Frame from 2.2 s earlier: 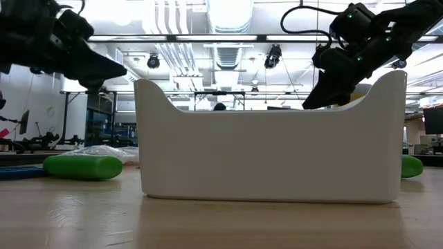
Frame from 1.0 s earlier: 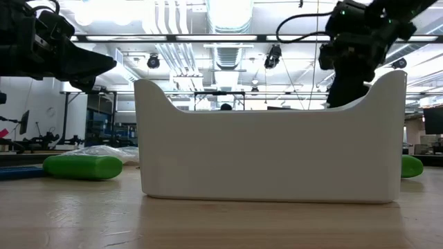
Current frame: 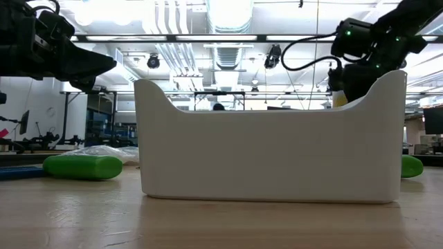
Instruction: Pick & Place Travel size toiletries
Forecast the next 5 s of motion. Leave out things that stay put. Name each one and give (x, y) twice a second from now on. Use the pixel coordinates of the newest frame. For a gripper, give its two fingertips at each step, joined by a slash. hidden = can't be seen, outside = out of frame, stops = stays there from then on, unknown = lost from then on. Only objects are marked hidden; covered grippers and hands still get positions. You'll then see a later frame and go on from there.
bag of white cotton: hidden hidden hidden hidden hidden (388, 150) hidden hidden (295, 74) (268, 90) hidden
robot's right gripper: (345, 131)/(346, 134) (347, 134)/(348, 137) (349, 141)/(349, 143) (356, 153)/(356, 153) (365, 159)/(364, 158) (358, 138)/(358, 138) (344, 107)/(344, 108) (317, 79)/(317, 79) (292, 69)/(292, 69) (261, 77)/(261, 77) (223, 108)/(223, 108)

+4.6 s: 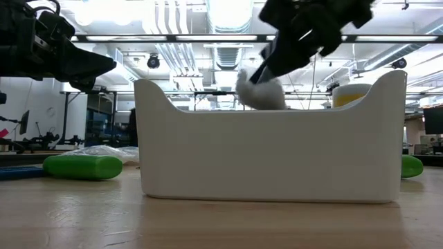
robot's right gripper: (253, 83)/(253, 83) (220, 114)/(220, 114) (216, 129)/(216, 128) (221, 131)/(217, 129) (243, 98)/(233, 99) (280, 75)/(270, 80) (317, 60)/(308, 68) (324, 52)/(317, 60) (322, 50)/(317, 57) (329, 66)/(327, 72) (378, 93)/(378, 98)

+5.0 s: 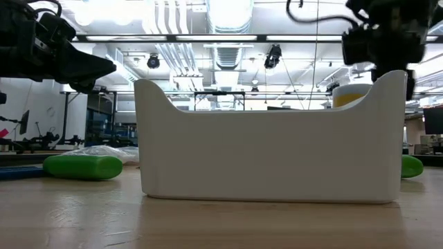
small green bottle: (401, 166) (401, 166) (401, 166) (405, 166) (408, 167) (414, 166) (422, 164) (424, 145) (406, 111) (368, 86) (352, 74)
robot's left gripper: (116, 79)/(113, 77) (116, 79)/(113, 77) (116, 79)/(113, 77) (116, 79)/(113, 77) (116, 79)/(113, 77) (116, 79)/(113, 77) (116, 79)/(113, 77) (116, 79)/(113, 77) (116, 79)/(113, 77) (117, 80)/(115, 77) (126, 59)/(123, 52)
robot's right gripper: (378, 93)/(378, 98) (422, 118)/(423, 123) (395, 135)/(404, 142) (358, 139)/(382, 148) (367, 159)/(394, 164) (401, 175)/(423, 176) (420, 172)/(427, 173) (410, 154)/(410, 157) (372, 110)/(373, 116) (353, 83)/(354, 92) (333, 69)/(332, 77)

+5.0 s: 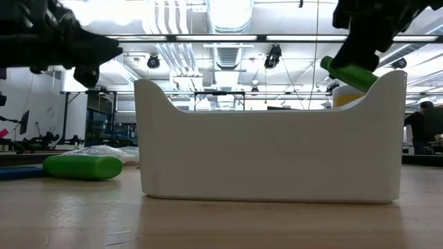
small green bottle: (352, 74) (334, 67) (320, 55) (317, 48) (314, 45) (318, 48) (322, 45) (325, 39) stops
robot's left gripper: (126, 59)/(123, 52) (178, 39)/(174, 36) (241, 34)/(237, 36) (283, 20)/(279, 28) (299, 20)/(296, 31) (302, 30)/(298, 39) (298, 40)/(292, 49) (301, 34)/(296, 42) (301, 34)/(296, 43) (305, 26)/(301, 31) (301, 28)/(299, 32)
robot's right gripper: (333, 69)/(332, 77) (317, 61)/(316, 70) (305, 46)/(301, 58) (298, 36)/(292, 51) (300, 33)/(293, 48) (302, 35)/(295, 49) (306, 31)/(298, 47) (309, 27)/(301, 43) (309, 27)/(300, 44) (309, 29)/(300, 45) (308, 25)/(298, 44)

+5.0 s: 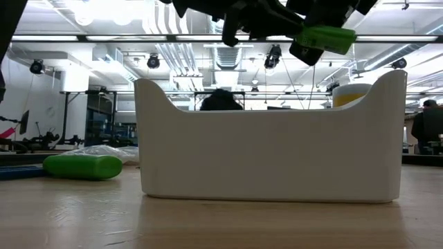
small green bottle: (323, 38) (282, 61) (249, 76) (228, 82) (221, 83) (217, 83) (213, 84) hidden hidden hidden hidden
robot's left gripper: (300, 28)/(298, 32) (265, 50)/(262, 53) (237, 61)/(235, 62) (217, 69)/(216, 70) (211, 62)/(210, 63) (199, 62)/(198, 63) (207, 73)/(207, 74) (212, 101)/(213, 100) (206, 109)/(207, 109) (205, 124)/(206, 124) (205, 125)/(206, 125)
robot's right gripper: (307, 23)/(297, 44) (318, 22)/(301, 49) (335, 38)/(318, 58) (328, 90)/(322, 92) (303, 68)/(301, 68) (302, 63)/(303, 62) (300, 64)/(302, 65) (301, 66)/(302, 67) (302, 74)/(303, 76) (302, 71)/(302, 72) (302, 71)/(302, 72)

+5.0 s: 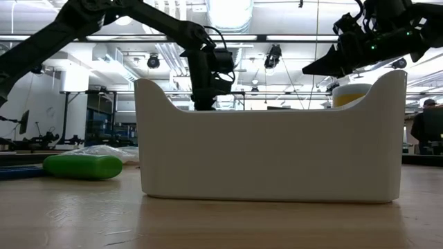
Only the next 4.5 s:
robot's left gripper: (205, 125)/(206, 125) (205, 118)/(206, 118) (210, 88)/(211, 87) (189, 72)/(190, 71) (153, 79)/(152, 77) (133, 92)/(127, 89) (84, 118)/(71, 113) (70, 151)/(54, 147) (72, 162)/(39, 155) (77, 175)/(44, 173)
robot's right gripper: (302, 71)/(302, 72) (302, 72)/(302, 72) (302, 72)/(303, 75) (303, 76)/(304, 80) (303, 75)/(304, 80) (303, 75)/(305, 82) (305, 81)/(307, 86) stops

